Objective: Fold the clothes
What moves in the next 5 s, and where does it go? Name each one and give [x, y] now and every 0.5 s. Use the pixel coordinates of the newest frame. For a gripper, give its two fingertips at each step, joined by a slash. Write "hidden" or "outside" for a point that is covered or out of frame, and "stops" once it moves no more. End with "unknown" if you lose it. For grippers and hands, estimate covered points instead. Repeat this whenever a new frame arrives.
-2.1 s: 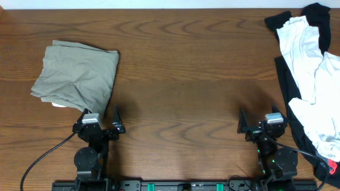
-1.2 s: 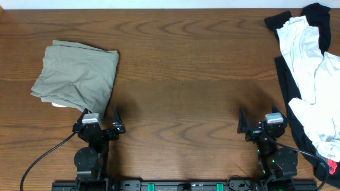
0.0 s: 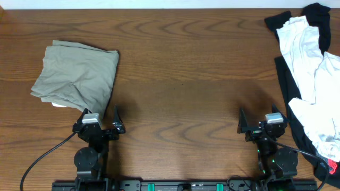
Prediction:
white printed T-shirt: [314, 88] [314, 88] [314, 88] [314, 88] [314, 88] [314, 88] [314, 88] [314, 88] [309, 66] [280, 68] [258, 70]
robot's left gripper: [88, 109]/[116, 106] [88, 109]/[116, 106] [89, 110]/[117, 107] [89, 116]/[117, 113] [94, 118]/[122, 113] stops
robot's right gripper: [241, 108]/[270, 105] [241, 108]/[270, 105] [240, 109]/[268, 105] [247, 110]/[276, 110] [262, 112]/[291, 122] [319, 129]/[338, 156] [326, 135]/outside [331, 145]/[333, 149] [308, 83]/[308, 83] [222, 91]/[223, 91] [196, 74]/[196, 74]

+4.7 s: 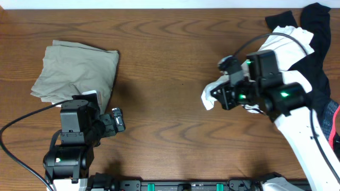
white printed T-shirt: [270, 71] [252, 70] [230, 84] [225, 88] [225, 88] [225, 88] [225, 88] [223, 89] [206, 91] [200, 91] [193, 92]
robot's left gripper: [94, 116]/[122, 111] [94, 115]/[122, 111] [100, 108]/[127, 105] [120, 110]/[144, 109] [169, 122]/[193, 121] [199, 129]/[219, 118] [210, 122]/[214, 118] [196, 123]/[196, 122] [140, 106]/[140, 106] [115, 118]/[134, 106] [132, 130]/[147, 118]
robot's right gripper: [210, 92]/[212, 92] [187, 71]/[187, 71] [175, 104]/[180, 99] [225, 85]/[240, 85] [269, 90]/[283, 96] [267, 92]/[283, 98] stops

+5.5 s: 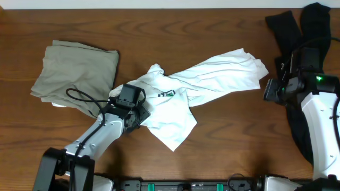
white printed T-shirt: [187, 93] [186, 94] [181, 99] [174, 106] [174, 106] [174, 106] [174, 106] [175, 106] [200, 105] [218, 104] [204, 99]
robot's left gripper: [135, 120]/[145, 112] [139, 120]/[140, 119] [131, 131]/[131, 131] [123, 131]/[124, 130] [124, 132]/[124, 131] [123, 132]/[124, 132] [123, 133]/[124, 132] [124, 132]/[125, 132] [125, 99]/[126, 99] [120, 99]/[120, 99] [121, 96]/[121, 96]
robot's right gripper: [266, 94]/[283, 99] [266, 94]/[283, 100] [264, 92]/[282, 98] [240, 101]/[256, 105] [239, 107]/[256, 111] [239, 105]/[256, 110] [246, 105]/[247, 106] [247, 111]/[247, 111] [289, 76]/[289, 76] [312, 76]/[312, 76] [284, 48]/[293, 51]

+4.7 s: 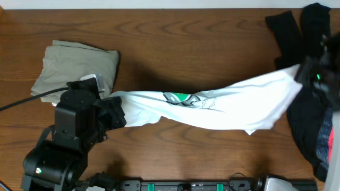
white printed T-shirt: [219, 103] [199, 98] [199, 97] [199, 97] [194, 97] [188, 98] [188, 97] [189, 97] [190, 98] [191, 100] [186, 104]
robot's left gripper: [119, 99]/[120, 98] [124, 94]/[124, 94] [128, 93]/[129, 93] stops
robot's right gripper: [303, 65]/[303, 65] [270, 65]/[278, 67] [246, 100]/[254, 101] [242, 104]/[244, 104] [242, 104]/[242, 104] [242, 79]/[247, 80] [237, 105]/[242, 106] [226, 107]/[239, 104] [225, 109]/[237, 105] [234, 128]/[234, 128] [239, 80]/[244, 80]

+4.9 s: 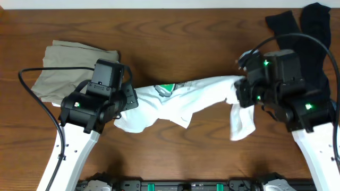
white printed T-shirt: [186, 103] [185, 107] [185, 107] [185, 107] [185, 107] [185, 107] [186, 107] [188, 108] [196, 106] [198, 106] [182, 100]
robot's left gripper: [128, 96]/[128, 95] [127, 96]/[128, 96] [127, 96]/[128, 96] [127, 97]/[128, 97] [127, 97]/[128, 97] [127, 97]/[128, 97] [127, 97]/[128, 97] [127, 97]/[128, 97] [127, 97]/[128, 97] [122, 91]/[122, 91] [96, 86]/[97, 86]
robot's right gripper: [236, 84]/[239, 83] [243, 112]/[247, 112] [241, 106]/[245, 106] [232, 111]/[235, 110] [234, 110]/[238, 109] [236, 107]/[240, 106] [238, 108]/[238, 108] [245, 105]/[245, 105] [275, 85]/[275, 85] [281, 86]/[281, 86] [310, 68]/[310, 68]

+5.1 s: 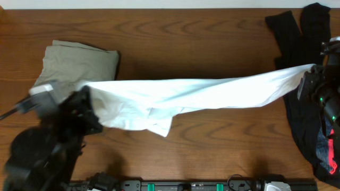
white printed T-shirt: [179, 99] [190, 107] [198, 112] [202, 119] [205, 101] [210, 42] [205, 49] [196, 86] [197, 88] [197, 85] [197, 84]
robot's left gripper: [85, 87]/[86, 87] [67, 89]/[68, 89] [100, 96]/[100, 96] [78, 105]/[79, 105] [117, 50]/[118, 50] outside [136, 63]/[136, 63] [139, 113]/[139, 113] [138, 127]/[138, 127] [129, 102]/[130, 102] [129, 98]/[130, 98]
robot's right gripper: [315, 69]/[315, 69] [329, 79]/[329, 79] [333, 86]/[333, 86] outside [318, 55]/[318, 55] [320, 12]/[320, 12] [316, 57]/[316, 57] [288, 99]/[288, 99] [279, 118]/[279, 118] [281, 98]/[282, 98] [274, 100]/[282, 102]

